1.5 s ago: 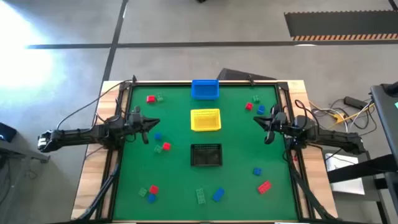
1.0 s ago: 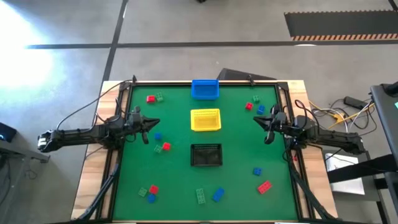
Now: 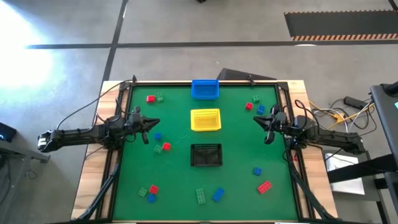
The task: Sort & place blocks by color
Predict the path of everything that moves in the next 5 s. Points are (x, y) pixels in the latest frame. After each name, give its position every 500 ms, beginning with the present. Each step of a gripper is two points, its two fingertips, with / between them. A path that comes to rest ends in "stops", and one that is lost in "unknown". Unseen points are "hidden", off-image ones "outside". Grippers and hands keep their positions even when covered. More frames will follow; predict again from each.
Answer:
small green block: (256, 99) (256, 99) (256, 99) (256, 99) (256, 99) hidden hidden hidden hidden hidden (231, 91)
robot's right gripper: (252, 120)/(252, 120) (252, 119)/(252, 119) (252, 113)/(252, 113) (246, 109)/(246, 109) (247, 107)/(251, 106) (251, 101)/(258, 100) (246, 103)/(253, 102) (250, 100)/(257, 99) (251, 98)/(258, 97) (249, 94)/(253, 94) (217, 86)/(220, 84)

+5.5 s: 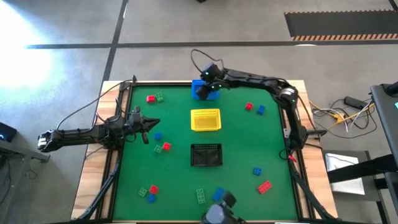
small blue block: (158, 136) (158, 136) (158, 136) (158, 136) (158, 136) (158, 136) hidden hidden (165, 131) stops
robot's left gripper: (161, 122)/(161, 122) (161, 122)/(161, 122) (161, 122)/(161, 122) (161, 122)/(161, 122) (162, 121)/(162, 121) (166, 126)/(166, 126) (159, 129)/(161, 131) (156, 135)/(161, 138) (157, 130)/(161, 134) (163, 127)/(167, 131) (165, 125)/(169, 132)
robot's right gripper: (203, 88)/(206, 86) (202, 90)/(205, 88) (202, 90)/(205, 88) (207, 86)/(207, 86) (222, 90)/(222, 90) (233, 98)/(233, 98) (231, 102)/(231, 102) (230, 104)/(230, 104) stops

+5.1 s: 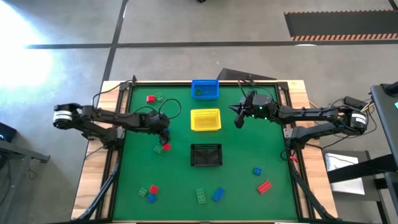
small blue block: (165, 131) (165, 131) (179, 132) (201, 154) (210, 154) stops
robot's left gripper: (165, 126)/(169, 133) (165, 130)/(167, 134) (181, 132)/(182, 136) (202, 152)/(203, 158) (209, 152)/(209, 157) (207, 151)/(208, 157) (210, 146)/(210, 153) (194, 136)/(194, 138) (185, 129)/(185, 129) stops
robot's right gripper: (229, 106)/(229, 106) (230, 107)/(230, 107) (230, 107)/(230, 107) (230, 107)/(230, 107) (230, 108)/(230, 108) (230, 108)/(230, 108) (231, 109)/(231, 109) (235, 109)/(235, 109) (245, 122)/(245, 121) (252, 159)/(253, 155) (267, 186)/(267, 179)

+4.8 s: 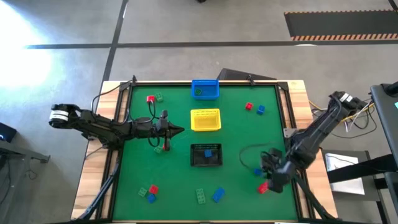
long red block: (264, 187) (264, 187) hidden hidden (235, 162) (208, 124) hidden (205, 120) stops
robot's left gripper: (185, 130)/(185, 130) (185, 129)/(185, 129) (185, 129)/(185, 129) (185, 129)/(185, 129) (185, 129)/(185, 129) (186, 129)/(186, 129) (185, 129)/(185, 129) (185, 129)/(185, 129) (185, 129)/(185, 129) (185, 131)/(185, 131) (184, 138)/(184, 138)
robot's right gripper: (264, 179)/(264, 174) (263, 195)/(263, 185) (267, 197)/(265, 187) (264, 194)/(263, 189) (230, 162)/(231, 157) (203, 123)/(204, 118) (202, 120)/(202, 116) (201, 121)/(202, 114) (207, 111)/(207, 110) (222, 114)/(222, 114) (223, 117)/(223, 117)

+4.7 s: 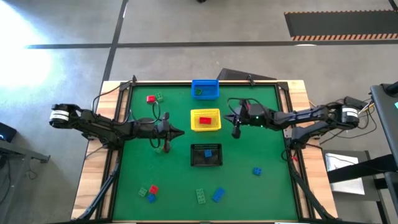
small green block: (142, 192) (142, 192) (142, 192) (142, 192) (142, 192) hidden hidden hidden hidden hidden (197, 93)
robot's left gripper: (185, 133)/(185, 133) (183, 144)/(183, 144) (171, 167)/(171, 167) (155, 176)/(154, 183) (145, 186)/(143, 195) (143, 188)/(141, 197) (145, 188)/(143, 197) (146, 187)/(145, 190) (171, 159)/(171, 162) (194, 108)/(195, 110) (205, 84)/(206, 86)
robot's right gripper: (223, 116)/(223, 116) (225, 120)/(225, 120) (226, 122)/(226, 122) (225, 129)/(225, 129) stops

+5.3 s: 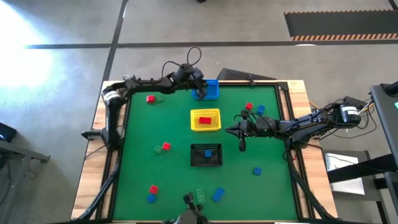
robot's left gripper: (207, 82)/(208, 84) (206, 83)/(208, 85) (204, 83)/(206, 86) (194, 104)/(194, 104) (186, 114)/(186, 114) (186, 113)/(186, 113) (185, 117)/(185, 118) (177, 121)/(177, 121) (176, 122)/(176, 122) (168, 120)/(168, 120) (164, 113)/(164, 113)
robot's right gripper: (225, 130)/(225, 130) (225, 130)/(225, 130) (226, 128)/(226, 128) (240, 126)/(240, 126) stops

